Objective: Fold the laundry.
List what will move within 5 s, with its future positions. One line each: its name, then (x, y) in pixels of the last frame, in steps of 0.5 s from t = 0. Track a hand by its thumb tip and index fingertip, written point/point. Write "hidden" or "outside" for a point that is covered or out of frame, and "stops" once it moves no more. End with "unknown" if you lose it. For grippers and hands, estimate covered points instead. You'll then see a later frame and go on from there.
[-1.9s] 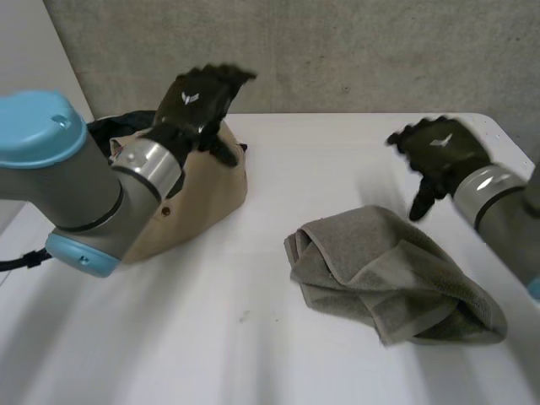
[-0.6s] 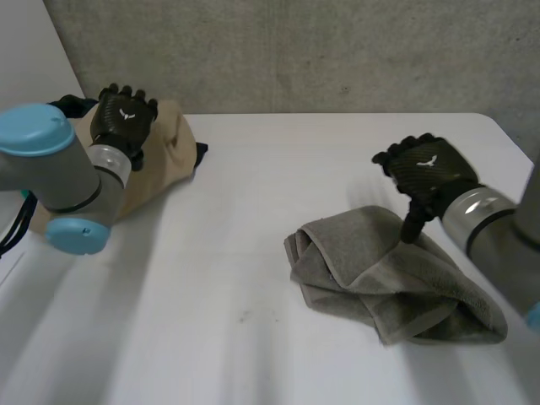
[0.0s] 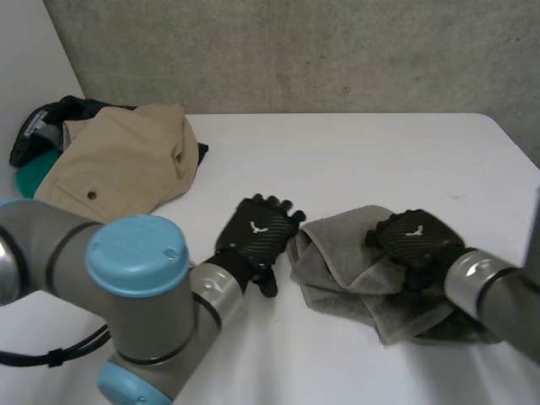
gray towel: (388, 277) (371, 224) (349, 220) (323, 180) (293, 129) (260, 156) (247, 257) (253, 257) (264, 248) (298, 204) (315, 151)
left robot hand: (270, 293)/(302, 216) (250, 253)/(253, 175) (304, 246)/(311, 207) (229, 158)/(240, 122) (153, 72)/(168, 46) (136, 96)/(153, 64) (182, 231)/(199, 172) (182, 286)/(200, 233) (174, 306)/(192, 261) (131, 190)/(146, 150) (146, 86)/(157, 58)
right robot hand: (407, 285)/(370, 242) (384, 165)/(353, 114) (379, 145)/(350, 97) (416, 109)/(397, 74) (448, 77)/(434, 48) (425, 130)/(408, 98) (372, 230)/(356, 201) (381, 230)/(367, 201) (403, 216)/(388, 186) (475, 149)/(448, 113) (477, 65)/(460, 37)

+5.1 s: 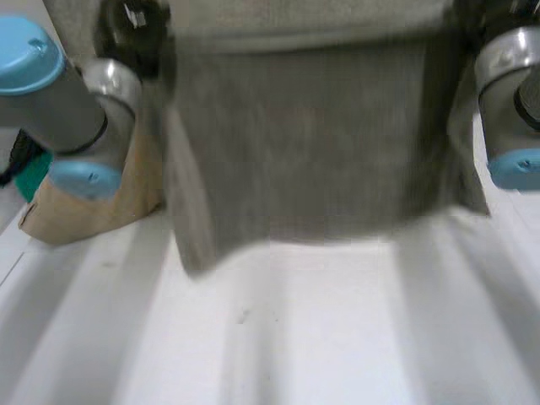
gray towel: (316, 139) (300, 137) (312, 263) (324, 101) (321, 125) (318, 219) (323, 227) (327, 231) (329, 232) (365, 238) (348, 234)
left robot hand: (156, 68)/(167, 42) (165, 162)/(178, 139) (150, 346)/(179, 314) outside (181, 224)/(198, 198) (177, 253)/(192, 229) (197, 210)/(209, 187) (189, 182)/(206, 141) (179, 215)/(203, 151) (172, 236)/(198, 162) (168, 231)/(196, 153)
right robot hand: (468, 46)/(456, 21) (424, 156)/(412, 128) (494, 300)/(461, 268) outside (450, 209)/(442, 181) (462, 233)/(451, 205) (453, 202)/(439, 173) (472, 184)/(457, 131) (484, 226)/(468, 181) (512, 222)/(498, 191) (358, 205)/(328, 162)

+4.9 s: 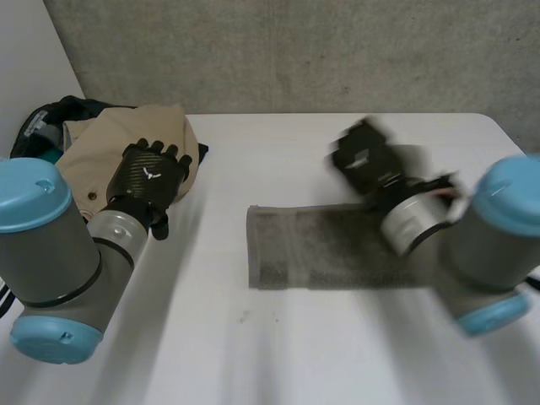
gray towel: (354, 232) (321, 243) (324, 242) (335, 245) (322, 250) (316, 253) (308, 259) (308, 257) (308, 257) (306, 258) (350, 215)
left robot hand: (160, 236)/(186, 159) (199, 208)/(233, 127) (251, 240)/(274, 176) (227, 231)/(250, 161) (205, 227)/(229, 148) (275, 215)/(300, 131) (279, 273)/(296, 209) (275, 240)/(294, 166) (309, 240)/(370, 155) (312, 245)/(374, 160) (316, 232)/(381, 143)
right robot hand: (363, 194)/(336, 160) (339, 247)/(298, 171) (402, 278)/(381, 231) (416, 256)/(396, 218) (323, 287)/(287, 248) (350, 260)/(327, 187) (345, 277)/(326, 209) (368, 261)/(344, 188) (354, 314)/(341, 234) (345, 291)/(334, 236) (378, 228)/(375, 188)

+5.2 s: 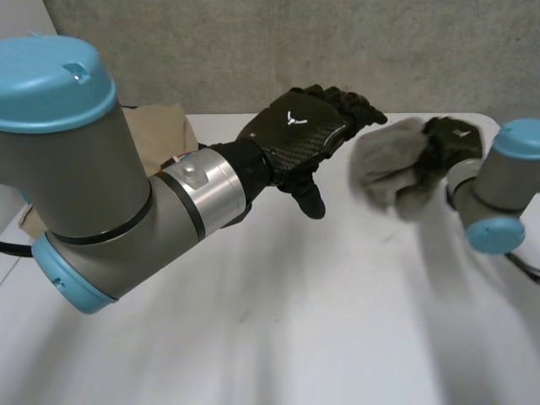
gray towel: (398, 167) (471, 165) (478, 170) stops
khaki shorts: (116, 173) (116, 173) (116, 173) (117, 173) (131, 156) (199, 132) (283, 242) (283, 242) (285, 232) (289, 220) (292, 211)
left robot hand: (318, 215)/(386, 121) (318, 218)/(386, 124) (298, 198)/(356, 102) (206, 143)/(232, 57) (131, 163)/(148, 131) (241, 138)/(268, 90) (252, 227)/(298, 151) (175, 239)/(204, 189) (177, 243)/(201, 208) (184, 237)/(210, 194) (191, 232)/(223, 173)
right robot hand: (419, 173)/(424, 135) (499, 170)/(508, 139) (515, 167)/(529, 124) (482, 164)/(467, 80) (428, 274)/(379, 205) (443, 239)/(408, 161) (414, 275)/(369, 197) (333, 345)/(283, 290) (313, 328)/(276, 288) (337, 279)/(306, 239) (371, 225)/(346, 186)

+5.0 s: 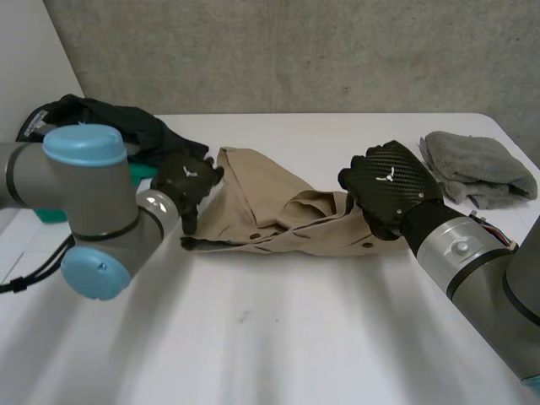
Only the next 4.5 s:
khaki shorts: (291, 211) (303, 212) (315, 214) (327, 224) (333, 250) (334, 251) (326, 215) (300, 127) (290, 95) (283, 76)
left robot hand: (189, 231)/(221, 172) (250, 251)/(281, 192) (311, 271)/(342, 212) (356, 284)/(394, 216) (295, 267)/(344, 187) (226, 256)/(258, 212) (214, 204)/(238, 178) (145, 59)/(166, 37) (143, 43)/(158, 20) (159, 61)/(165, 34)
right robot hand: (371, 226)/(346, 187) (367, 196)/(345, 150) (363, 166)/(345, 113) (381, 142)/(362, 77) (420, 234)/(383, 150) (376, 378)/(332, 306) (401, 298)/(373, 255) (496, 85)/(481, 50) (455, 55)/(442, 22) (380, 72)/(367, 38)

